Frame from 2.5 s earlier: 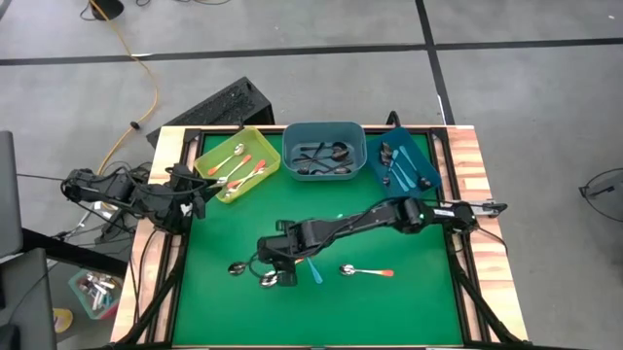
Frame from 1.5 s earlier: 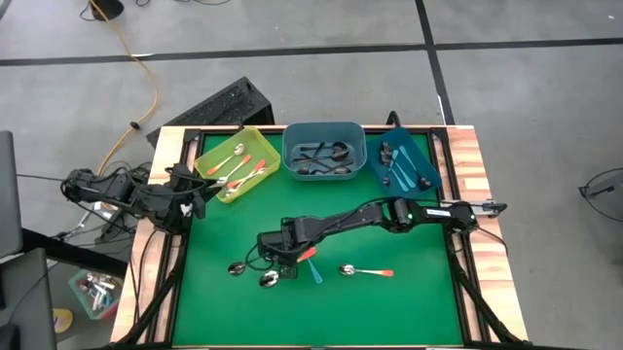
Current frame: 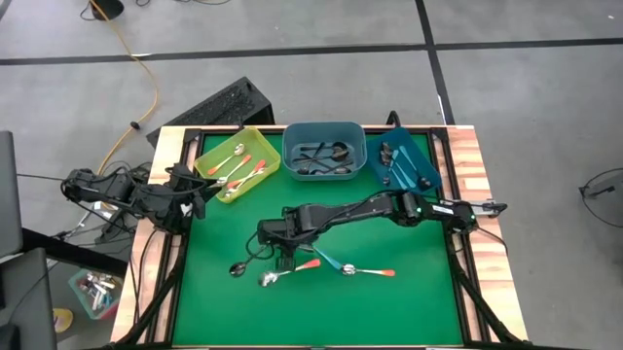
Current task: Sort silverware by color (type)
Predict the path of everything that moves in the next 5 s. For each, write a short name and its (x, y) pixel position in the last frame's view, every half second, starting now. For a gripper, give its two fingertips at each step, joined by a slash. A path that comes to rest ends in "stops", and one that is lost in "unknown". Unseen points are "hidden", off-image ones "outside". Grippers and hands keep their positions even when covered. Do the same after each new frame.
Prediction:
black spoon: hidden hidden hidden hidden (341, 115) (339, 122) (335, 133) (332, 142) stops
robot's left gripper: (217, 182)/(221, 188) (217, 182)/(221, 188) (217, 182)/(221, 188) (217, 182)/(221, 187) (215, 177)/(220, 182) (213, 173)/(218, 178) stops
robot's right gripper: (280, 244)/(280, 243) (276, 213)/(276, 213) (283, 181)/(283, 181) (299, 158)/(299, 158) (332, 122)/(332, 122) (345, 125)/(346, 124) (329, 139)/(329, 139) stops

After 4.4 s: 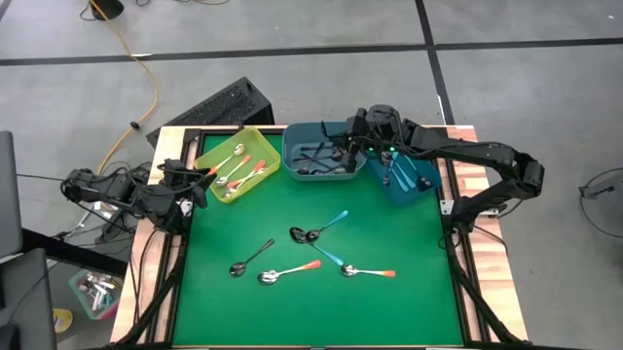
black spoon: (332, 142) (331, 143) (324, 149) (321, 153) (324, 154) (326, 151) (324, 149) (323, 152) (323, 153) (320, 157) (317, 160)
robot's right gripper: (329, 140)/(329, 139) (328, 141)/(328, 140) (320, 152)/(320, 151) (319, 152)/(319, 151) (323, 155)/(323, 154) (326, 150)/(326, 150) (323, 147)/(323, 146) (320, 152)/(320, 152) (321, 155)/(321, 155) (319, 154)/(321, 150) (317, 150)/(320, 140)

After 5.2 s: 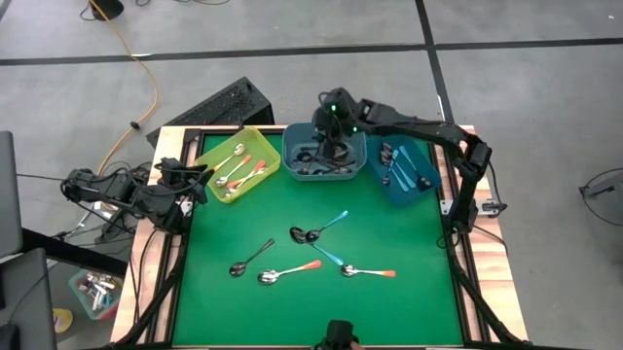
robot's right gripper: (312, 138)/(315, 127) (321, 93)/(324, 80) (395, 94)/(400, 78) (389, 135)/(392, 120) (361, 154)/(364, 142) (372, 153)/(374, 141) (398, 153)/(399, 139) (406, 148)/(407, 135) (404, 148)/(406, 135) (404, 147)/(406, 135) (381, 156)/(383, 145)

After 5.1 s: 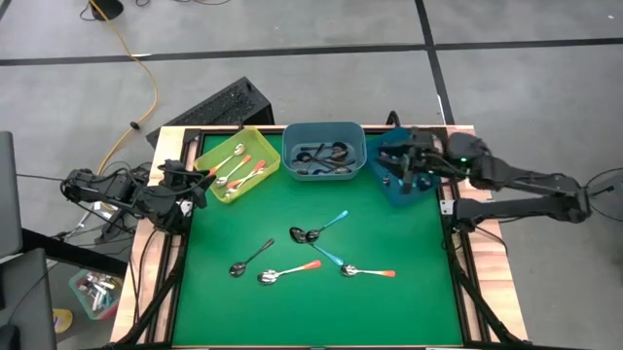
robot's left gripper: (210, 172)/(216, 176) (212, 177)/(217, 181) (211, 174)/(216, 178) (211, 174)/(216, 178) (210, 172)/(215, 176) (214, 181)/(218, 185) (217, 197)/(221, 202) stops
robot's right gripper: (374, 158)/(376, 147) (347, 179)/(350, 170) (323, 195)/(326, 186) (307, 209)/(310, 198) (313, 212)/(316, 201) (317, 206)/(321, 195) (313, 202)/(317, 191) (311, 204)/(316, 193) (312, 215)/(316, 203) (309, 224)/(313, 214) (309, 248)/(309, 234)

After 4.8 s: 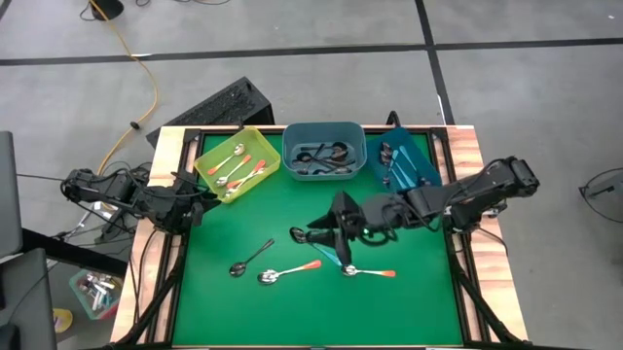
robot's right gripper: (307, 239)/(308, 227) (307, 250)/(304, 233) (371, 210)/(366, 187) (370, 196)/(371, 179) (324, 213)/(327, 197) (297, 229)/(301, 215) (293, 232)/(297, 218) (289, 228)/(293, 214) (286, 227)/(290, 214) (285, 221)/(288, 206) (303, 216)/(306, 200)

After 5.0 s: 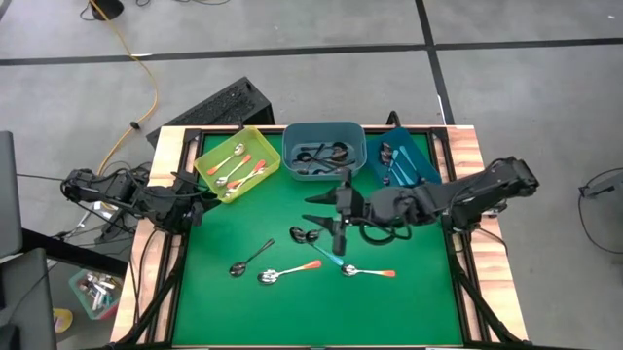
robot's left gripper: (217, 197)/(221, 202) (217, 197)/(221, 202) (216, 195)/(219, 201) (216, 190)/(220, 194) (216, 177)/(220, 180) (216, 179)/(220, 180) (224, 190)/(226, 194) (221, 183)/(219, 190) (214, 185)/(210, 193) (220, 182)/(218, 190) (231, 190)/(233, 197)
robot's right gripper: (303, 216)/(306, 200) (317, 225)/(319, 209) (324, 229)/(327, 214) (331, 230)/(334, 216) (337, 229)/(341, 216) (339, 229)/(344, 216) (336, 225)/(342, 213) (328, 220)/(334, 208) (306, 223)/(311, 211) (318, 224)/(322, 211) (335, 216)/(340, 201)

